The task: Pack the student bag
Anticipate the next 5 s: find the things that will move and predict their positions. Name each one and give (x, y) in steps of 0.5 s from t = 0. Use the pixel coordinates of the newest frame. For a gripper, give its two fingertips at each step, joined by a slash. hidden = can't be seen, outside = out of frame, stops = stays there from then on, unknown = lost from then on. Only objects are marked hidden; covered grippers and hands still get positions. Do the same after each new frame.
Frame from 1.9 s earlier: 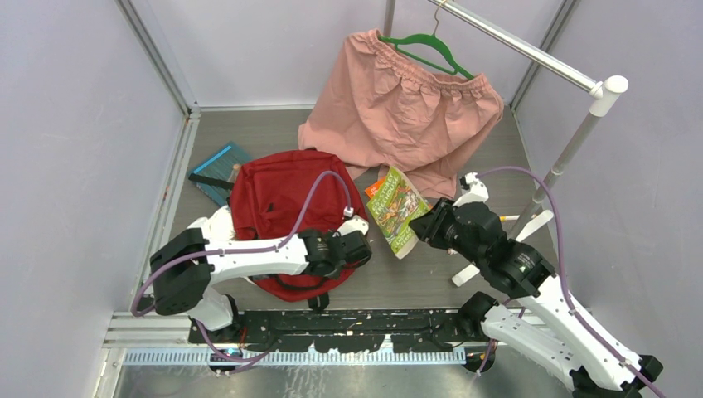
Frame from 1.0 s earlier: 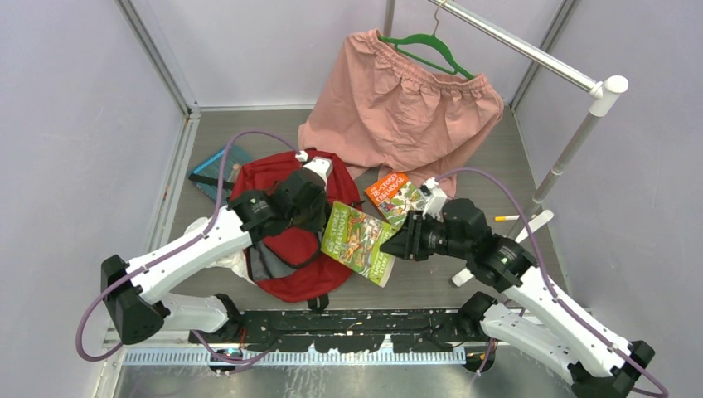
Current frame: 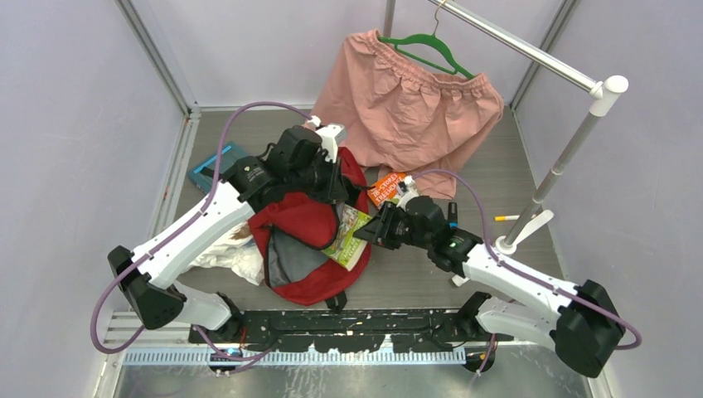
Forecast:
red backpack: (311, 229) (322, 226) (326, 222) (326, 225) (325, 228) (346, 235) (375, 246) (376, 251) (382, 252) (382, 252) (355, 244)
green book: (339, 235) (329, 228) (326, 222) hidden hidden hidden (376, 243) (379, 248) hidden hidden hidden
robot's left gripper: (346, 196)/(347, 196) (357, 189)/(357, 190) (353, 190)/(353, 190) (346, 202)/(347, 202) (342, 199)/(343, 199) (340, 196)/(340, 196) (341, 208)/(342, 208) (342, 209)/(343, 209) (316, 206)/(344, 205) (302, 253)/(323, 246) (320, 243)/(321, 243)
robot's right gripper: (355, 233)/(360, 235) (332, 214)/(336, 218) (324, 208)/(329, 211) (316, 204)/(325, 208) (317, 223)/(338, 230) (339, 232)/(359, 236) (357, 241)/(379, 239) (338, 257)/(359, 251) (379, 251)/(408, 247) (419, 240)/(453, 238) (405, 235)/(439, 233)

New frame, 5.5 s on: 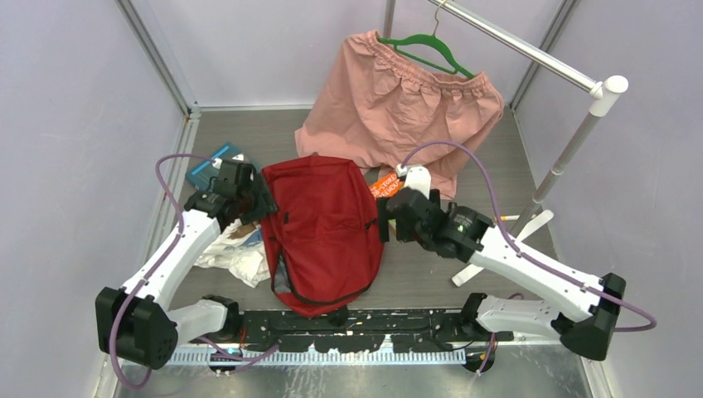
orange book: (403, 206) (403, 206) (403, 206) (403, 206) (402, 206) (397, 206) (402, 210) (399, 214) (394, 211) (397, 211) (416, 216)
robot's left gripper: (262, 215)/(277, 207) (292, 216)/(309, 213) (367, 245)/(382, 245) (389, 247)/(404, 246) (378, 251)/(393, 250) (374, 231)/(388, 229) (380, 227)/(394, 224) (381, 233)/(397, 229) (381, 234)/(396, 230) (381, 235)/(396, 231) (378, 226)/(395, 222)
robot's right gripper: (383, 226)/(418, 220) (398, 221)/(429, 221) (407, 214)/(437, 216) (412, 211)/(442, 214) (409, 209)/(438, 215) (419, 217)/(421, 218) (424, 215)/(424, 215) (409, 230)/(434, 241) (403, 235)/(419, 242) (410, 233)/(415, 235) (420, 234)/(425, 235)

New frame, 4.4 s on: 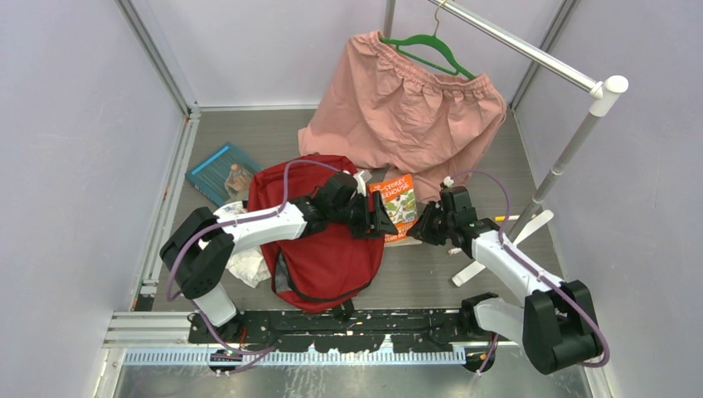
orange book: (394, 210) (415, 216) (408, 211) (401, 210) (396, 209) (394, 210) (394, 210) (389, 203) (384, 197) (380, 199) (377, 203)
robot's left gripper: (381, 235)/(396, 231) (379, 229)/(396, 225) (362, 225)/(382, 219) (361, 226)/(380, 218) (365, 223)/(382, 215) (363, 222)/(380, 214) (360, 219)/(377, 211) (359, 221)/(376, 212) (359, 218)/(373, 207) (369, 208)/(377, 193) (367, 208)/(374, 192)
robot's right gripper: (410, 233)/(414, 235) (419, 233)/(424, 234) (416, 225)/(421, 226) (410, 221)/(415, 222) (405, 219)/(409, 220) (402, 220)/(406, 222) (403, 220)/(407, 222) (402, 215)/(405, 217) (397, 204)/(400, 206) (387, 200)/(390, 201) (376, 203)/(379, 205)

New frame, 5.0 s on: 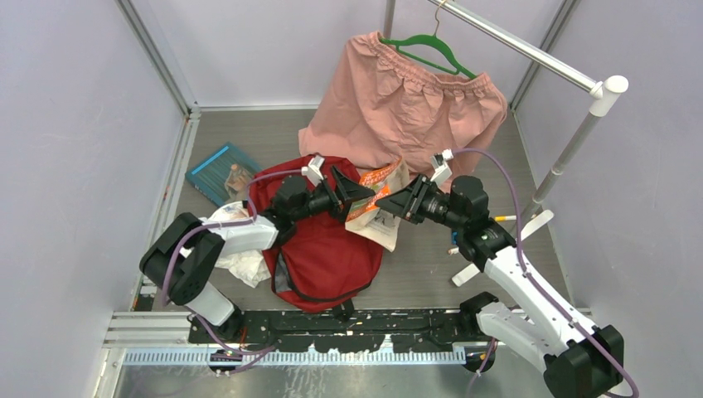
orange book: (377, 202) (372, 209) (365, 207) (349, 198) (325, 184) (320, 182) (314, 178) (307, 174) (301, 172) (300, 176) (319, 178)
robot's left gripper: (367, 207)/(374, 192) (365, 209)/(367, 205) (354, 203)/(356, 199) (331, 193)/(334, 190) (310, 185)/(313, 182) (307, 183)/(310, 181) (300, 180)/(303, 177) (295, 181)/(298, 178) (294, 184)/(297, 180) (293, 189)/(296, 186) (263, 207)/(284, 192)
robot's right gripper: (376, 203)/(379, 204) (372, 209)/(375, 211) (372, 218)/(379, 221) (367, 217)/(378, 230) (336, 216)/(341, 228) (318, 222)/(322, 234) (310, 218)/(312, 231) (323, 195)/(324, 208) (324, 191)/(325, 202) (326, 191)/(326, 195) (349, 186)/(348, 191)

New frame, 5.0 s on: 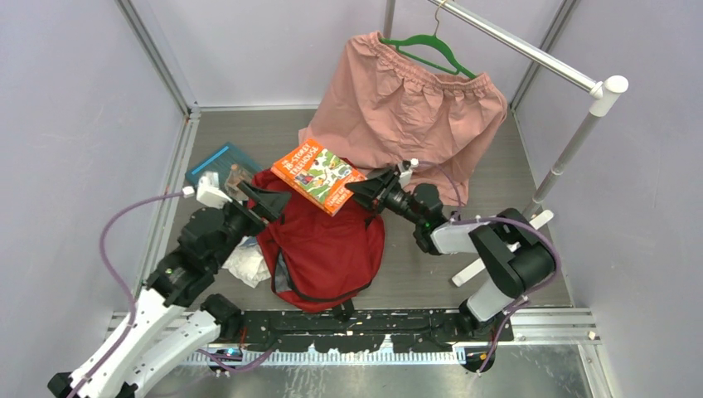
orange book: (319, 176) (337, 222) (336, 237) (331, 229) (329, 211) (347, 205) (372, 203) (405, 223) stops
robot's left gripper: (267, 207)/(287, 192) (267, 229)/(297, 222) (291, 248)/(310, 240) (309, 235)/(311, 233) (306, 213)/(307, 210) (307, 214)/(308, 210) (270, 225)/(291, 210) (250, 235)/(270, 224) (268, 239)/(285, 233) (311, 264)/(333, 283) (328, 276)/(345, 298)
robot's right gripper: (346, 185)/(346, 190) (367, 222)/(369, 224) (372, 239)/(373, 239) (365, 230)/(366, 232) (361, 218)/(363, 228) (349, 209)/(347, 212) (382, 209)/(385, 212) (415, 226)/(422, 229) stops

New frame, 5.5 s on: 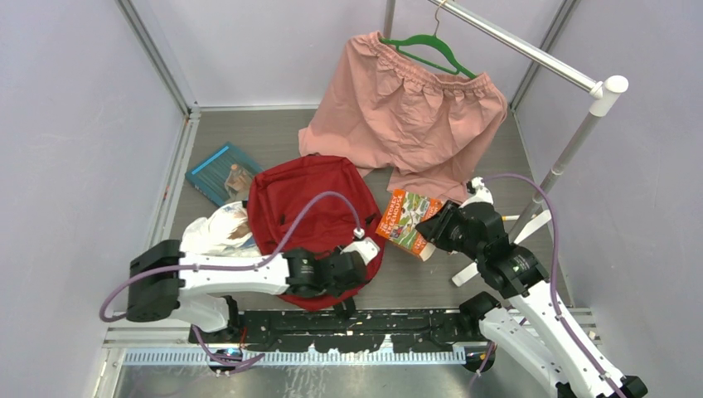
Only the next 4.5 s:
red backpack: (315, 232) (316, 232) (318, 233) (327, 223) (331, 225) (331, 224) (331, 224) (331, 224) (331, 224) (344, 224)
orange book: (410, 224) (409, 224) (404, 224) (374, 231) (359, 219) (343, 212) (339, 215) hidden hidden hidden
white printed cloth: (223, 241) (224, 241) (233, 244) (243, 242) (241, 243) (241, 243) (238, 243) (235, 242) (237, 242) (250, 234)
robot's left gripper: (335, 271)/(343, 279) (328, 246)/(329, 246) (351, 161)/(351, 162) (356, 139)/(356, 139) (351, 155)/(351, 155) (350, 171)/(350, 171) (315, 168)/(338, 169) (251, 172)/(281, 163) (247, 209)/(272, 199) (270, 201)/(292, 193)
robot's right gripper: (418, 226)/(425, 228) (418, 227)/(425, 230) (413, 226)/(420, 228) (388, 234)/(393, 237) (373, 219)/(377, 224) (337, 205)/(341, 210) (347, 222)/(364, 235) (399, 233)/(420, 242) (340, 221)/(355, 220) (361, 235)/(373, 240)

